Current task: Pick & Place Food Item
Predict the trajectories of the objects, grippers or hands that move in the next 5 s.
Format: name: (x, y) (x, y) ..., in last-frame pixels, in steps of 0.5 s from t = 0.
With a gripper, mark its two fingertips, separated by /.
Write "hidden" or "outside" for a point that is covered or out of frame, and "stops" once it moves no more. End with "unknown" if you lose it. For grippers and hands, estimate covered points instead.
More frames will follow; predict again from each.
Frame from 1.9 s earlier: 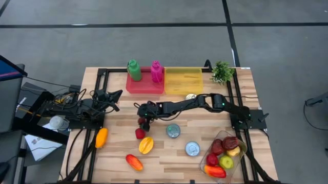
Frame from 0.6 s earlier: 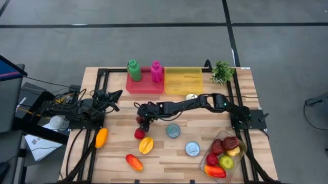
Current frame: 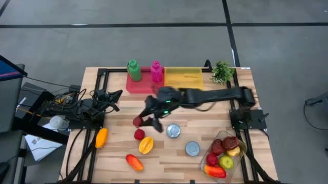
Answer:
small dark red fruit: (137, 122) (147, 127) (158, 133) (168, 139) (194, 149) (208, 154) hidden hidden hidden hidden (236, 156)
robot's right gripper: (139, 125)/(138, 118) (173, 125)/(166, 114) (177, 134)/(169, 122) (171, 144)/(167, 134) (190, 155)/(190, 147) (218, 155)/(223, 149) (234, 159)/(240, 153) (234, 159)/(239, 154) (233, 158)/(238, 153) (232, 159)/(239, 153) (227, 171)/(233, 162)

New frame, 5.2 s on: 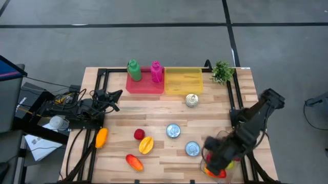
robot's left gripper: (122, 90)/(122, 90) (122, 90)/(122, 90) (120, 87)/(120, 87) (113, 82)/(113, 82) (122, 97)/(122, 97) (140, 117)/(140, 117) (138, 123)/(138, 129) (137, 126)/(138, 135) (141, 126)/(142, 136) (144, 123)/(146, 131) (140, 126)/(142, 137)
robot's right gripper: (211, 167)/(216, 158) (182, 154)/(184, 143) (184, 134)/(181, 121) (216, 105)/(213, 90) (230, 95)/(227, 83) (230, 99)/(227, 90) (226, 101)/(223, 93) stops

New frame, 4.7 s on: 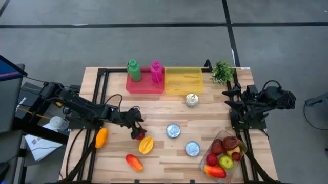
bright red apple: (139, 134) (139, 134) (139, 134) (139, 133) (138, 131) (138, 132) (143, 122) (149, 109) (156, 98) (161, 94) (162, 94)
robot's left gripper: (144, 121)/(147, 131) (139, 125)/(141, 136) (140, 125)/(142, 137) (138, 126)/(140, 137) (141, 126)/(143, 137) (140, 129)/(141, 137) (145, 130)/(147, 137) (150, 113)/(152, 118) (159, 96)/(160, 99) (166, 94)/(167, 95) (167, 92)/(166, 93)
robot's right gripper: (224, 101)/(222, 93) (224, 101)/(222, 93) (224, 99)/(222, 91) (224, 98)/(222, 90) (224, 97)/(222, 90) (224, 97)/(222, 90) (224, 97)/(222, 90) (224, 93)/(223, 87) (207, 95)/(210, 86) (190, 101)/(194, 86) (168, 106)/(173, 88)

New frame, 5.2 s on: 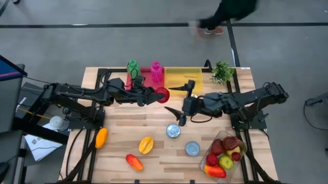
bright red apple: (162, 95) (162, 96) (164, 96) (164, 98) (183, 110) (213, 130) (224, 153) (221, 157) (219, 157) stops
robot's left gripper: (167, 94)/(166, 95) (168, 94)/(166, 96) (170, 95)/(168, 97) (170, 95)/(168, 97) (169, 96)/(165, 98) (158, 95)/(155, 100) (155, 102)/(155, 107) (152, 108)/(151, 113) (132, 120)/(131, 129) (116, 123)/(120, 132) (101, 127)/(109, 133)
robot's right gripper: (165, 105)/(169, 88) (160, 106)/(164, 88) (160, 105)/(163, 88) (160, 104)/(163, 90) (172, 106)/(175, 91) (211, 130)/(212, 118) (223, 158)/(227, 147) (222, 161)/(227, 151) (221, 162)/(227, 151) (220, 161)/(227, 149) (216, 158)/(223, 146)

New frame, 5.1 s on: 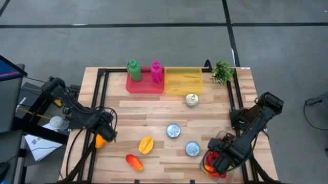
yellow-orange mango: (101, 137) (101, 137) (104, 139) (106, 140) (107, 140) (115, 142) (124, 134) (131, 125) (138, 120) (144, 127) (148, 128)
robot's left gripper: (98, 127)/(106, 133) (98, 131)/(106, 137) (95, 137)/(104, 140) (100, 140)/(108, 143) (102, 142)/(109, 144) (112, 149)/(119, 150) (126, 139)/(129, 138) (134, 128)/(130, 126) (143, 123)/(136, 121) (148, 136)/(140, 135) (151, 137)/(146, 135)
robot's right gripper: (216, 158)/(223, 145) (216, 159)/(223, 146) (217, 159)/(222, 146) (218, 159)/(223, 146) (217, 159)/(223, 146) (216, 160)/(222, 146) (211, 162)/(215, 148) (196, 150)/(196, 134) (184, 114)/(187, 95) (173, 121)/(173, 103) (162, 127)/(160, 110)

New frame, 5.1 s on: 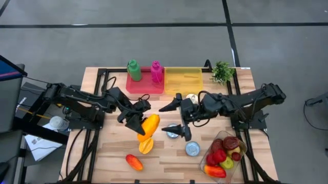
yellow-orange mango: (149, 128) (146, 132) (145, 121) (157, 96) (163, 88) (163, 91) (163, 93) (163, 94) (163, 94) (181, 102) (203, 111)
robot's left gripper: (151, 137)/(145, 135) (147, 141)/(142, 139) (149, 130)/(139, 129) (169, 95)/(167, 104) (167, 86)/(169, 96) (166, 89)/(168, 99) (167, 91)/(168, 101) (167, 92)/(168, 102) (167, 92)/(168, 103) (165, 95)/(166, 108) (146, 91)/(146, 102)
robot's right gripper: (162, 129)/(160, 111) (164, 131)/(159, 113) (182, 118)/(173, 104) (194, 103)/(187, 90) (176, 96)/(181, 83) (162, 94)/(168, 80) (161, 95)/(166, 81) (157, 98)/(161, 85) (157, 98)/(160, 89) (167, 98)/(168, 87) (223, 106)/(214, 92)

